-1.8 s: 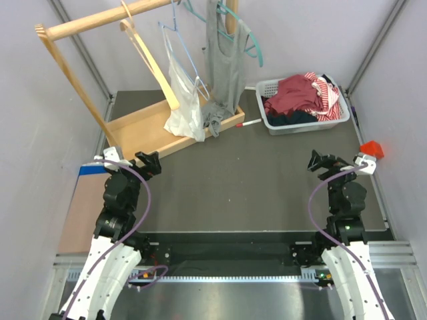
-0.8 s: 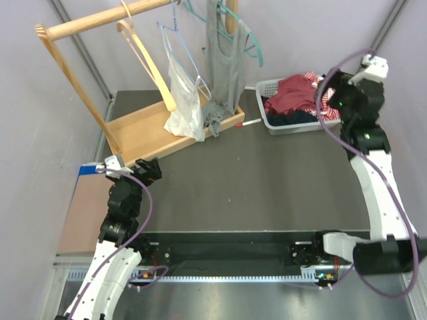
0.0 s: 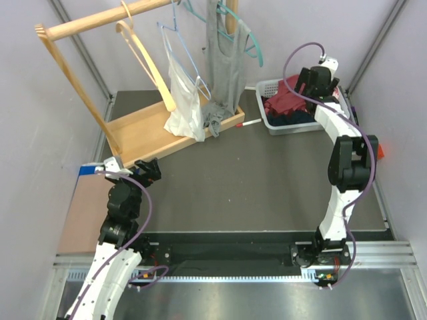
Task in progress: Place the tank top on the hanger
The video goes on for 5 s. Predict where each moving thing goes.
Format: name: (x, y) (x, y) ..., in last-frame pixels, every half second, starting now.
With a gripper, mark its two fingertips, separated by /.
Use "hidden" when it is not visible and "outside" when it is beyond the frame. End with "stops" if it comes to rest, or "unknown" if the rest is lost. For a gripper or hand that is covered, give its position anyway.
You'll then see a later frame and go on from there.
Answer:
dark red tank top: (294, 95) (294, 95) (294, 95) (294, 94) (296, 91) (284, 103) (246, 132) (222, 148) (231, 152) (239, 156) (241, 157)
robot's left gripper: (135, 166)/(154, 158) (135, 167)/(155, 158) (136, 167)/(156, 159) (137, 168)/(156, 159) (136, 167)/(155, 159) (137, 167)/(157, 160) (144, 165)/(164, 160) (150, 165)/(169, 162) (173, 171)/(192, 171) (189, 169)/(206, 169) (197, 169)/(213, 168)
robot's right gripper: (300, 88)/(320, 94) (301, 89)/(320, 95) (304, 94)/(310, 96) (303, 86)/(303, 86) (310, 49)/(310, 49) (300, 44)/(301, 44) (243, 67)/(243, 67) (245, 120)/(248, 119) (253, 158)/(274, 159) (253, 174)/(271, 177) (256, 177)/(276, 181)

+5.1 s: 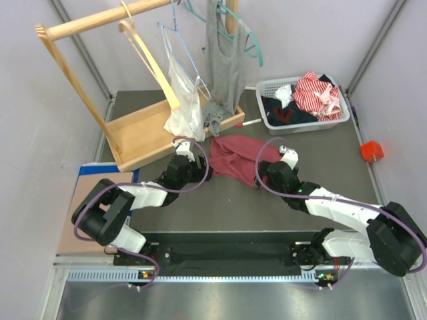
dark red tank top: (242, 157) (242, 157) (238, 157) (230, 158) (233, 166) stops
robot's left gripper: (198, 169)/(213, 168) (206, 168)/(209, 168) (205, 160)/(205, 160) (185, 150)/(185, 150) (183, 173)/(183, 173) stops
robot's right gripper: (256, 178)/(277, 182) (258, 179)/(277, 183) (261, 174)/(261, 174) (262, 142)/(263, 142) (247, 154)/(265, 153) (221, 148)/(239, 139) (189, 109)/(212, 93) (158, 98)/(183, 83) (152, 95)/(176, 83) (158, 79)/(163, 76) (155, 77)/(160, 75)

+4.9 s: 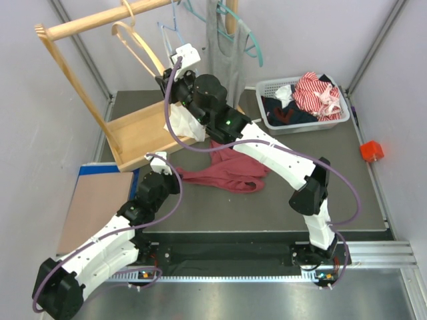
dark red tank top: (234, 167) (234, 167) (234, 167) (234, 167) (235, 166) (238, 166) (242, 165) (248, 163) (254, 160) stops
light wooden-coloured hanger: (143, 55) (136, 54) (146, 65) (164, 84) (216, 122) (247, 142) (257, 143) (264, 142) (270, 142) (266, 144) (263, 146)
robot's left gripper: (181, 174)/(181, 174) (181, 175)/(181, 175) (182, 176)/(182, 176) (183, 178)/(183, 178) (180, 180)/(197, 182) (195, 178)/(213, 183) (217, 172)/(225, 175) (244, 167)/(244, 167) (228, 158)/(245, 164) (218, 173)/(228, 178) (219, 180)/(228, 184)
robot's right gripper: (156, 77)/(161, 75) (149, 80)/(154, 77) (150, 88)/(155, 84) (186, 113)/(191, 109) (238, 151)/(243, 148) (264, 165)/(268, 163) (270, 165)/(274, 164) (275, 164)/(279, 164) (280, 164)/(285, 163) (273, 166)/(278, 165) (272, 166)/(277, 166)

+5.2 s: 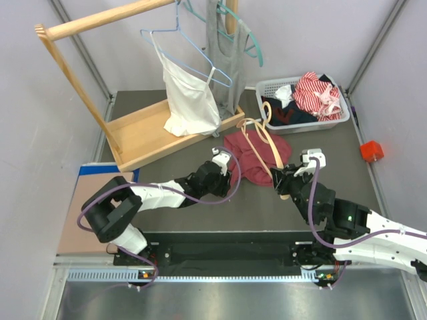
dark red tank top: (255, 159) (255, 159) (255, 159) (253, 158) (250, 157) (249, 157) (248, 156) (245, 154) stops
light wooden-coloured hanger: (264, 146) (266, 145) (266, 146) (259, 147) (249, 154) (244, 160) (240, 162) (237, 157) (235, 154) (233, 153) (229, 153)
robot's left gripper: (222, 183)/(230, 187) (225, 187)/(230, 189) (230, 180)/(230, 180) (210, 154)/(210, 154) (203, 151)/(203, 151) (200, 149)/(200, 149) (201, 144)/(201, 144) (205, 136)/(205, 136) (211, 134)/(211, 134) (197, 135)/(208, 134) (205, 137)/(219, 143)
robot's right gripper: (272, 167)/(277, 166) (274, 166)/(279, 166) (276, 168)/(281, 167) (275, 168)/(280, 166) (265, 175)/(269, 173) (263, 179)/(268, 176) (259, 182)/(263, 179) (251, 179)/(255, 176) (248, 175)/(252, 172) (248, 174)/(252, 172) (243, 174)/(247, 172)

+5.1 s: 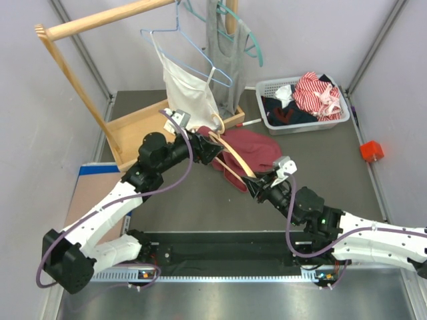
dark red tank top: (242, 155) (242, 155) (242, 155) (240, 155) (237, 156) (237, 157) (237, 157) (237, 157) (236, 158) stops
light wooden-coloured hanger: (228, 153) (225, 153) (223, 154) (218, 158) (208, 168) (206, 169) (206, 169) (205, 169) (201, 163) stops
robot's left gripper: (208, 138)/(222, 145) (207, 132)/(222, 138) (212, 134)/(220, 138) (213, 140)/(213, 140) (202, 150)/(203, 150) (201, 150)/(201, 150) (201, 151)/(201, 151) (200, 150)/(201, 151) (194, 145)/(194, 145) (195, 144)/(195, 144) (197, 144)/(197, 144)
robot's right gripper: (243, 175)/(247, 172) (240, 176)/(244, 173) (238, 177)/(242, 174) (235, 178)/(239, 176) (233, 180)/(253, 169) (250, 172)/(267, 170) (241, 186)/(256, 182) (246, 184)/(248, 184) (253, 187)/(253, 187) (257, 192)/(257, 192) (249, 189)/(249, 189)

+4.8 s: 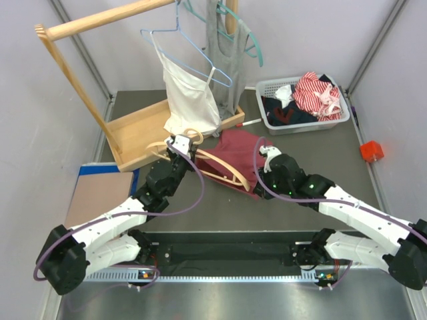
dark red tank top: (234, 160) (233, 159) (230, 159) (230, 159) (230, 159) (230, 159) (231, 159) (218, 152) (185, 133) (161, 118) (160, 100)
light wooden-coloured hanger: (200, 161) (203, 162) (203, 163) (204, 163) (205, 163) (207, 165) (208, 167) (202, 149) (169, 107) (146, 76) (147, 55)
robot's left gripper: (195, 143)/(196, 143) (199, 144)/(199, 145) (200, 145)/(200, 146) (202, 147)/(202, 147) (201, 147)/(202, 147) (204, 149)/(204, 149) (200, 148)/(206, 152) (173, 145)/(194, 152) (141, 155)/(163, 150) stops
robot's right gripper: (254, 191)/(254, 191) (243, 185)/(244, 184) (232, 175)/(232, 175) (219, 170)/(221, 169) (219, 173)/(235, 163) (229, 179)/(244, 167) (227, 180)/(230, 178) (224, 166)/(227, 164) (196, 127)/(199, 124) (173, 92)/(177, 89) (176, 63)/(180, 61)

